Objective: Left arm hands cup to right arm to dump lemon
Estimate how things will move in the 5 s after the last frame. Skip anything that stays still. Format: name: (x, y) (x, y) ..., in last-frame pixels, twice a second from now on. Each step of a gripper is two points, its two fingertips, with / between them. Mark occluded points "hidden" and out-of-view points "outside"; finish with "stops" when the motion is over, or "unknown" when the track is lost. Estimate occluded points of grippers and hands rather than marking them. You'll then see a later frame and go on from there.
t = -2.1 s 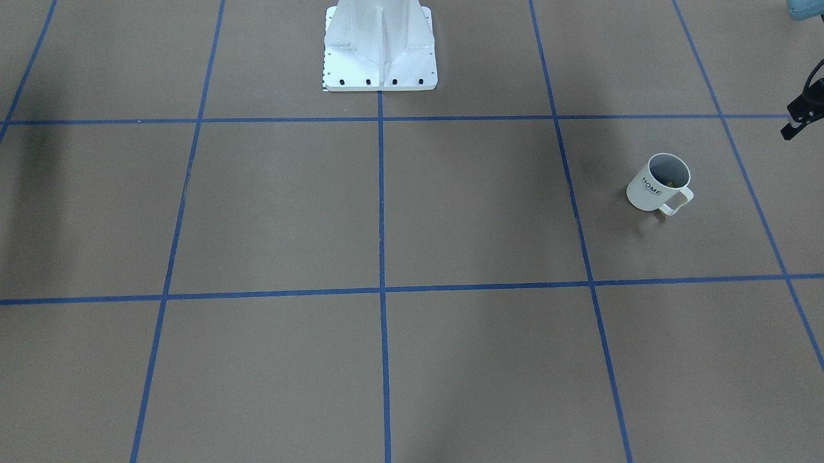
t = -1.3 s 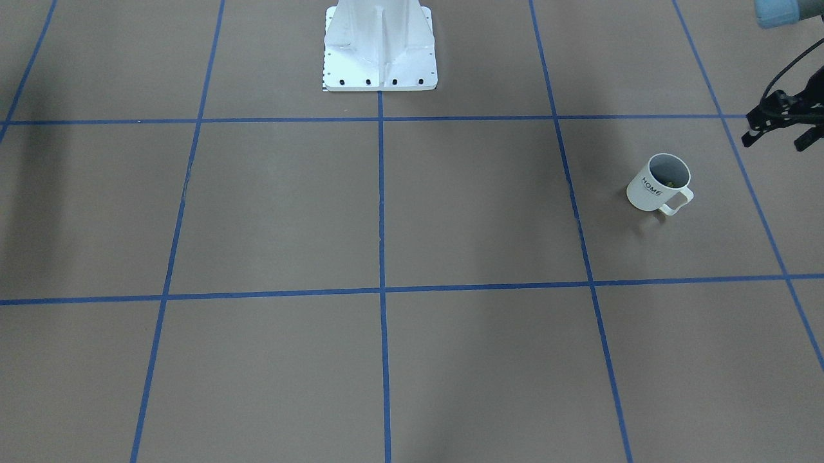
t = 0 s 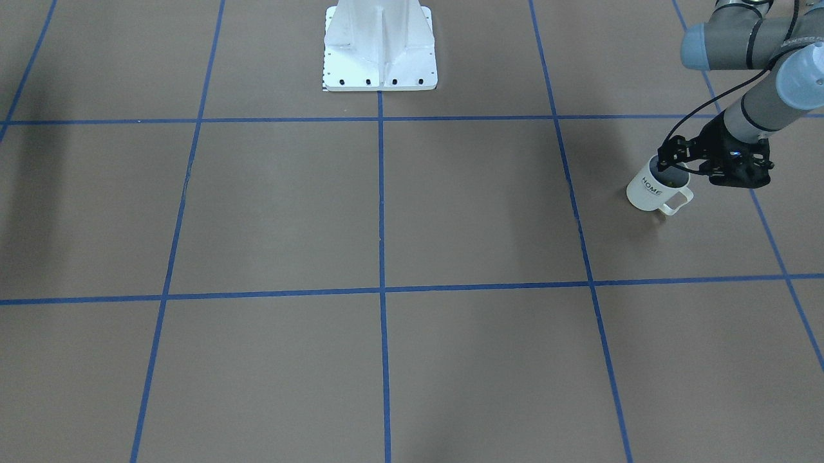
white HOME mug: (659, 184) (649, 179) (639, 174) (553, 157) (444, 138) (412, 157) (380, 176) (349, 194) (344, 195) (341, 192) (337, 186)
yellow-green lemon: (663, 183) (652, 175) (640, 167) (553, 150) (442, 132) (409, 150) (377, 167) (345, 185) (340, 185) (336, 181) (332, 174)
robot's left gripper: (700, 172)/(658, 168) (678, 179)/(661, 177) (657, 169)/(655, 169) (586, 150)/(584, 150) (465, 126)/(462, 127) (395, 142)/(393, 143) (371, 160)/(369, 161) (362, 172)/(360, 173) (358, 170)/(356, 171) (353, 163)/(351, 165) (349, 157)/(347, 159)
robot's right gripper: outside outside outside outside outside (83, 175)/(32, 206) (176, 176)/(126, 207) (296, 154)/(249, 183) (327, 144)/(282, 169) (348, 153)/(302, 177) (351, 155)/(304, 179)

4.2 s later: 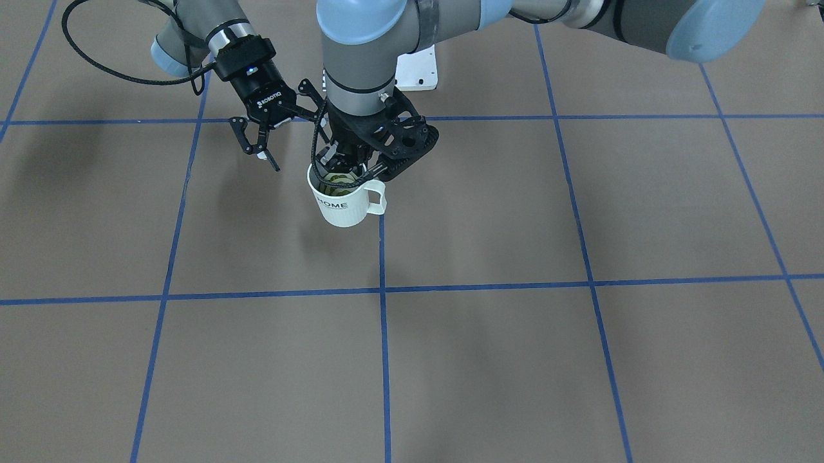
white HOME mug: (342, 195) (339, 189) (335, 182) (332, 178) (329, 175) (325, 170) (320, 166) (284, 165) (211, 162) (89, 155) (14, 150)
yellow-green lemon: (339, 184) (335, 177) (330, 171) (327, 166) (324, 163) (320, 160) (316, 157) (281, 159) (252, 161) hidden hidden
robot's left gripper: (355, 165)/(353, 167) (351, 160)/(349, 162) (348, 155)/(346, 157) (346, 152)/(344, 153) (342, 145)/(340, 147) (339, 141)/(337, 142) (343, 130)/(326, 139) (365, 93)/(314, 116) (374, 87)/(320, 109) (379, 94)/(326, 117) (378, 94)/(326, 118)
robot's right gripper: (340, 149)/(294, 173) (348, 155)/(301, 179) (354, 154)/(307, 179) (353, 156)/(305, 180) (351, 159)/(303, 182) (350, 163)/(306, 184) (346, 165)/(302, 185) (332, 169)/(288, 187) (225, 169)/(176, 183) (90, 150)/(47, 168) outside

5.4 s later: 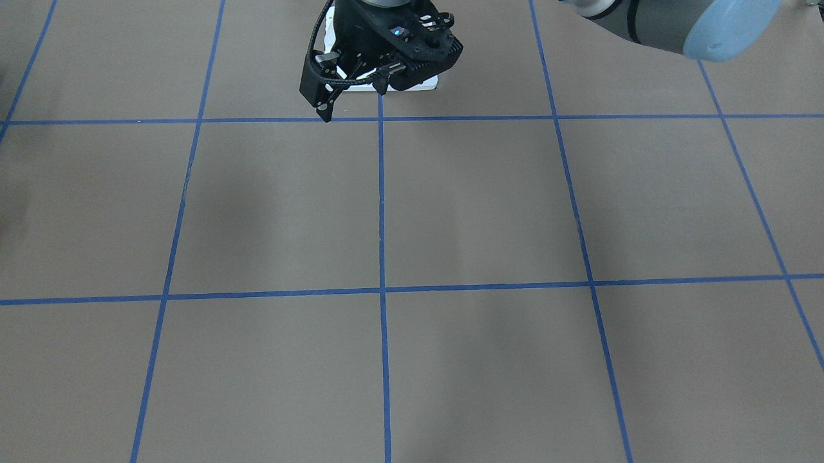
robot's left gripper: (376, 93)/(325, 117) (372, 94)/(321, 117) (370, 92)/(319, 115) (369, 89)/(318, 111) (366, 85)/(314, 108) (364, 84)/(313, 107) (360, 80)/(308, 102) (355, 66)/(300, 89) stops

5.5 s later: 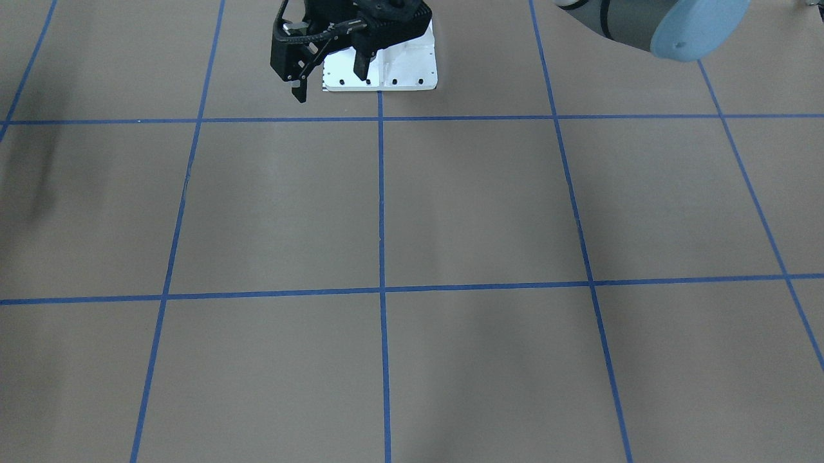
white HOME mug: hidden hidden (252, 194) (269, 181) (292, 163) (315, 144) (317, 141) (318, 139) (318, 137) stops
robot's left gripper: (356, 84)/(300, 102) (358, 105)/(305, 123) (377, 114)/(326, 131) (380, 113)/(332, 126) (367, 105)/(325, 116) (359, 103)/(318, 112) (355, 107)/(323, 114) (353, 108)/(325, 114) (343, 110)/(334, 112) stops
robot's right gripper: outside (92, 255)/(65, 257) (272, 216)/(225, 215) (314, 188)/(264, 182) (335, 169)/(282, 163) (343, 162)/(290, 159) (344, 160)/(292, 158) (346, 158)/(294, 156) stops

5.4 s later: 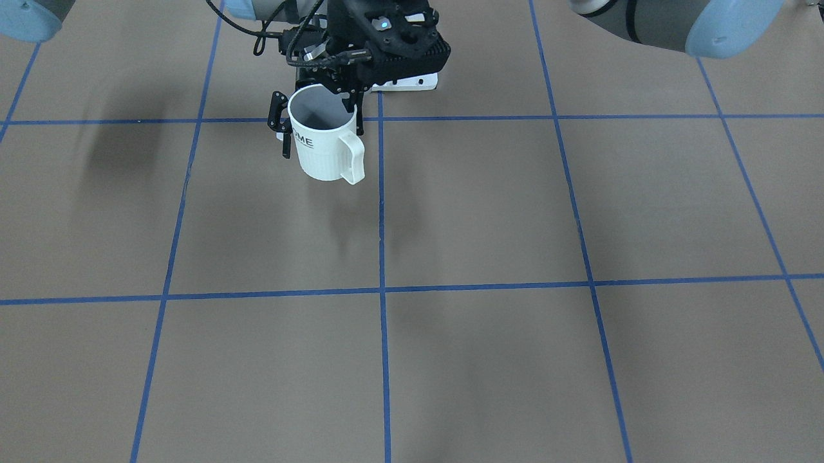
white HOME mug: (326, 134) (396, 136) (490, 156) (587, 178) (683, 200) (700, 209) (693, 212) (686, 213) (680, 214) stops
robot's left gripper: (352, 109)/(349, 109) (450, 118)/(448, 119) (570, 151)/(568, 151) (683, 162)/(681, 161) (739, 187)/(738, 187) (722, 200)/(720, 200) (707, 198)/(697, 197) (763, 183)/(717, 176) outside/(801, 165) outside outside
robot's right gripper: (341, 159)/(288, 156) (322, 181)/(270, 177) (281, 193)/(227, 192) (190, 173)/(130, 175) (84, 140)/(20, 147) (56, 130)/outside (53, 129)/outside (25, 124)/outside outside outside outside

